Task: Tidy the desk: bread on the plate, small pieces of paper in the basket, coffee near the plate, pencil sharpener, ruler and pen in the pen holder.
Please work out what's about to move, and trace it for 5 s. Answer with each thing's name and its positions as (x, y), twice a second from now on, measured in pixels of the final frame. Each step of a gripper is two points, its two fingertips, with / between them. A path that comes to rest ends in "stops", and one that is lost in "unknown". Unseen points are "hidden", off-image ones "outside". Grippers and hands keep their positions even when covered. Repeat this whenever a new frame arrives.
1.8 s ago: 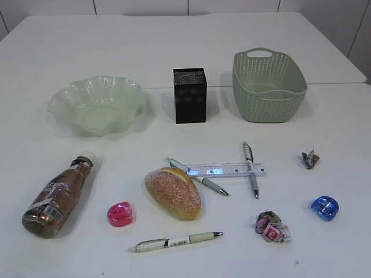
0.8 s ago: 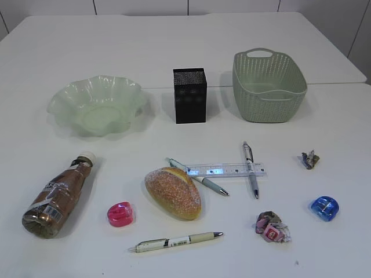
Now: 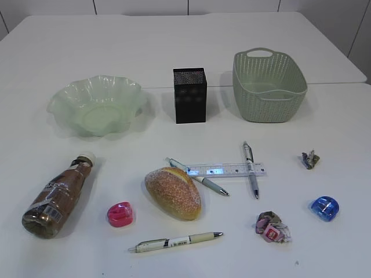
robot's left gripper: outside outside outside (39, 120)/(73, 106) (130, 125)/(166, 113) (154, 162)/(190, 150) (167, 171)/(200, 158) (160, 171)/(192, 158) (148, 171)/(183, 157) (155, 182)/(189, 167) (160, 189)/(193, 173)
robot's right gripper: outside outside outside outside outside (360, 151)/outside (356, 149)/outside (354, 149)/outside (349, 148)/outside stops

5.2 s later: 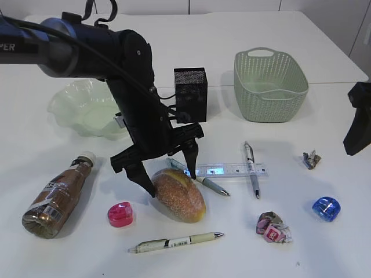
sugared bread roll: (178, 195) (178, 196) (180, 197) (180, 198) (178, 194) (183, 176) (167, 140) (121, 101) (73, 74) (80, 79) (88, 97)
robot's left gripper: (160, 192)/(193, 176) (158, 198)/(191, 183) (164, 201)/(190, 189) (167, 198)/(179, 193) (161, 198)/(172, 194) (173, 171)/(185, 167) (163, 141)/(174, 136) (115, 92)/(125, 87) (55, 71)/(66, 68) (68, 78)/(78, 75) (77, 96)/(87, 93)
robot's right gripper: (349, 149)/outside (349, 149)/outside (349, 149)/outside (349, 149)/outside (349, 148)/outside (349, 148)/outside (349, 147)/outside (349, 147)/outside (351, 147)/outside (361, 151)/outside (362, 152)/outside

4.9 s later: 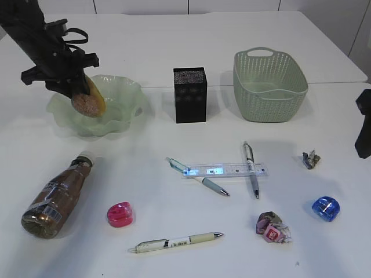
sugared bread roll: (88, 96) (90, 105) (93, 108) (97, 107) stops
robot's left gripper: (76, 94)/(86, 91) (79, 105)/(91, 102) (73, 106)/(97, 99) (72, 100)/(99, 92) (62, 58)/(88, 52) (39, 7)/(67, 2) outside outside stops
robot's right gripper: (362, 152)/outside (362, 152)/outside (362, 152)/outside (363, 152)/outside outside (370, 145)/outside (340, 144)/outside (309, 130)/(337, 130) (300, 153)/(326, 152) (300, 159)/(325, 157) (299, 152)/(324, 151)

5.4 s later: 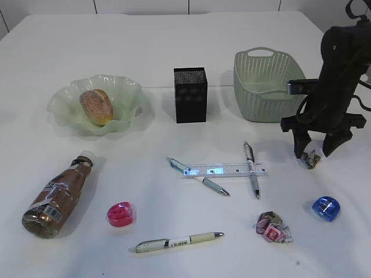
small grey crumpled paper: (311, 159) (311, 159) (311, 159) (311, 159) (311, 159) (312, 161) (317, 169) (313, 161) (310, 118) (302, 60) (290, 61)
robot's right gripper: (299, 154)/(324, 153) (300, 159)/(324, 157) (299, 158)/(324, 156) (300, 160)/(325, 159) (300, 161)/(324, 160) (311, 159)/(315, 158) (318, 164)/(319, 164) (316, 160)/(317, 160) (311, 123)/(312, 123) (307, 54)/(308, 55) (291, 54)/(292, 54)

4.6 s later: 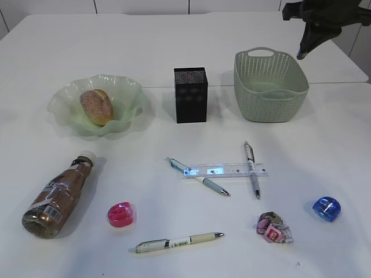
small grey crumpled paper: (301, 53) (288, 62) (279, 69) hidden hidden hidden hidden hidden hidden hidden hidden
robot's right gripper: (307, 54)/(308, 55) (290, 55)/(291, 55) (281, 62)/(282, 62) (276, 68)/(283, 67) (268, 65)/(289, 65) outside/(328, 1) (327, 18)/(357, 21) (281, 155)/(308, 146) (267, 199)/(291, 187) (266, 215)/(288, 201) (262, 223)/(282, 209)

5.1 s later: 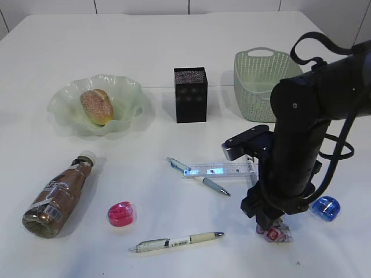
pink crumpled paper: (273, 227) (273, 227) (273, 227) (272, 216) (263, 164) (249, 74) (277, 57) (276, 63) (271, 67) (268, 78) (265, 92)
robot's right gripper: (263, 225)/(282, 210) (262, 234)/(283, 218) (262, 237)/(281, 223) (276, 235)/(278, 233) (249, 168)/(251, 168) (242, 65)/(243, 64) (273, 54)/(275, 54) (280, 63)/(281, 63) (271, 64)/(273, 64) (266, 65)/(285, 64) (287, 36)/(311, 35)

